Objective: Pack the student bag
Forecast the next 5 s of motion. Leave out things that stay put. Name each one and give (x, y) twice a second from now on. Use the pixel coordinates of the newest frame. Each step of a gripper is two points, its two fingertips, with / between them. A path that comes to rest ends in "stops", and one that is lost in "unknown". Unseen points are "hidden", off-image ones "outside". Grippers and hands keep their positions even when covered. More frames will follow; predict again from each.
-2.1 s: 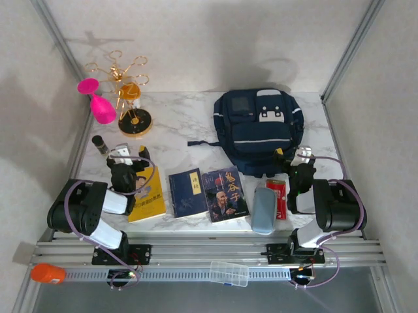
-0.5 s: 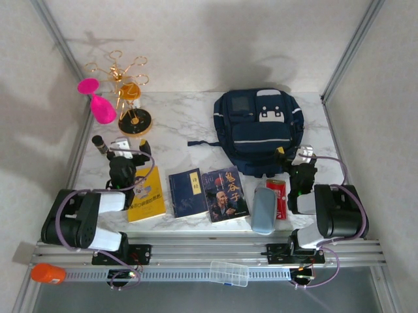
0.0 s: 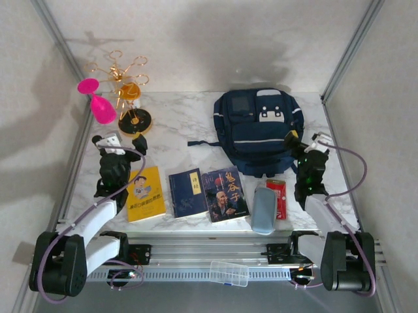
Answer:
navy backpack: (259, 132) (259, 132) (259, 132) (256, 130) (242, 125) (224, 124) (225, 126) (226, 126) (228, 124) (237, 119) (234, 125)
blue book with yellow label: (188, 193) (188, 193) (188, 193) (187, 194) (183, 197) (178, 200) stops
robot's left gripper: (115, 140)/(137, 134) (119, 143)/(137, 130) (152, 155)/(167, 144) (164, 156)/(179, 147) (164, 140)/(181, 131) (162, 141)/(179, 131) (189, 153)/(206, 144) (206, 162)/(224, 154) (198, 154)/(216, 147) (191, 116)/(209, 110) (193, 131)/(214, 130)
robot's right gripper: (295, 133)/(316, 142) (286, 139)/(302, 153) (273, 153)/(288, 168) (272, 154)/(277, 159) (244, 143)/(245, 144) (202, 139)/(211, 145) (256, 129)/(268, 141) (258, 132)/(266, 142) (256, 133)/(257, 134) (257, 130)/(257, 130) (248, 135)/(249, 136)

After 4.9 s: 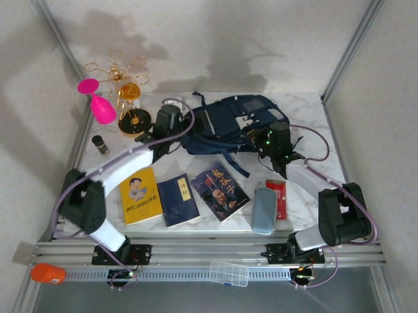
navy backpack: (234, 125) (232, 125) (232, 125) (232, 125) (231, 125) (228, 123) (225, 123) (224, 123) stops
robot's left gripper: (184, 120)/(204, 117) (221, 166)/(235, 169) (231, 153)/(243, 156) (233, 148)/(240, 149) (236, 147)/(236, 147) (221, 147)/(221, 147) (231, 152)/(238, 155) (233, 141)/(237, 141) (233, 141)/(234, 141) (223, 145)/(223, 146) (218, 147)/(218, 148)
robot's right gripper: (249, 135)/(249, 136) (247, 136)/(248, 136) (247, 136)/(248, 137) (247, 135)/(247, 136) (247, 135)/(247, 136) (245, 130)/(246, 131) (242, 131)/(243, 131) (241, 129)/(242, 130) (242, 129)/(242, 130) (244, 129)/(244, 130) (243, 122)/(246, 127)

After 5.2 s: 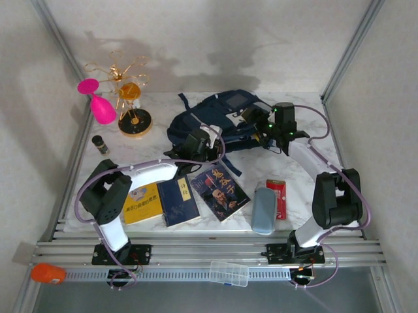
navy backpack: (221, 123) (224, 123) (220, 123) (218, 124) (217, 125) (219, 125) (214, 126) (215, 128) (219, 129) (217, 129) (213, 128)
robot's left gripper: (221, 147)/(222, 147) (227, 154)/(228, 154) (225, 152)/(225, 152) (209, 150)/(210, 150) (210, 157)/(211, 157) (216, 158)/(217, 158) (212, 158)/(213, 158) (202, 160)/(202, 160) (207, 160)/(207, 160) (214, 162)/(215, 162) (205, 160)/(206, 160)
robot's right gripper: (243, 116)/(253, 132) (230, 137)/(237, 155) (230, 136)/(230, 138) (234, 131)/(235, 132) (239, 132)/(248, 147) (221, 141)/(226, 154) (220, 142)/(220, 143) (235, 136)/(240, 141) (237, 144)/(248, 159) (223, 149)/(227, 157) (235, 145)/(236, 146)

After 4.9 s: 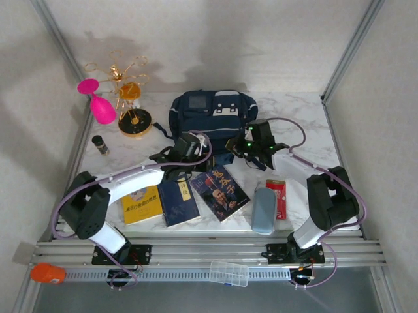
navy backpack: (213, 128) (216, 128) (216, 128) (218, 127) (218, 126) (222, 124) (225, 121) (220, 122) stops
robot's left gripper: (211, 160)/(211, 160) (203, 157)/(203, 157) (212, 162)/(212, 162) (214, 161)/(215, 161) (200, 152)/(200, 152) (188, 146)/(188, 146) (187, 135)/(188, 135) (179, 130)/(179, 130) (162, 143)/(171, 139) (193, 183)/(203, 179) (200, 194)/(210, 189)
robot's right gripper: (228, 146)/(229, 147) (244, 135)/(253, 143) (225, 146)/(236, 164) (230, 150)/(230, 150) (239, 143)/(239, 144) (245, 141)/(245, 141) (243, 139)/(243, 139) (226, 143)/(227, 143) (224, 145)/(239, 151) (231, 177)/(245, 179) (228, 184)/(242, 185)

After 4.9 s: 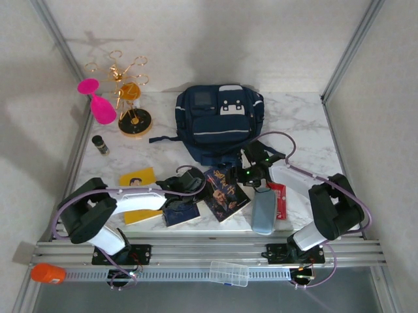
dark book with old man portrait: (221, 191) (223, 192) (219, 192) (217, 193) (215, 193) (216, 194) (218, 193) (219, 179) (210, 149) (208, 144) (212, 148)
robot's left gripper: (200, 195)/(210, 190) (201, 188)/(210, 184) (199, 189)/(209, 185) (197, 193)/(207, 188) (197, 193)/(207, 189) (198, 194)/(208, 190) (200, 196)/(211, 192) (188, 168)/(201, 159) (189, 154)/(197, 147) (195, 149)/(198, 144) (200, 150)/(201, 149)
robot's right gripper: (228, 181)/(243, 183) (226, 189)/(241, 191) (224, 192)/(240, 195) (219, 191)/(235, 194) (222, 193)/(233, 196) (227, 197)/(231, 198) (230, 195)/(230, 195) (228, 176)/(228, 176) (220, 149)/(220, 149) (223, 147)/(223, 147) (228, 151)/(231, 153)

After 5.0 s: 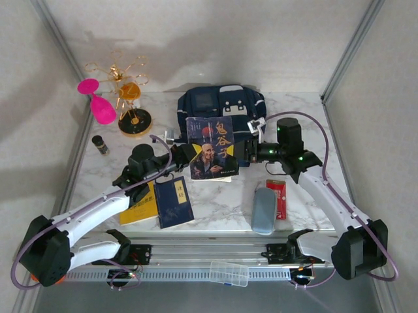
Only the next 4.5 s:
dark book with old man portrait: (212, 148) (222, 139) (226, 139) (249, 140) (273, 142) (282, 149) (286, 155) (282, 154) (271, 152) (249, 152)
robot's left gripper: (200, 150)/(201, 148) (213, 139)/(213, 138) (213, 140)/(214, 139) (209, 142)/(216, 139) (227, 153)/(240, 160) (231, 151)/(242, 162) (230, 145)/(236, 151) (232, 148)/(232, 148) (231, 127)/(231, 127) (235, 117)/(235, 117)
robot's right gripper: (228, 151)/(231, 152) (229, 152)/(235, 159) (237, 149)/(237, 152) (240, 150)/(241, 151) (274, 148)/(275, 149) (287, 162)/(289, 164) (286, 162)/(287, 164) (285, 162)/(286, 164) (273, 160)/(274, 162) (253, 169)/(254, 170)

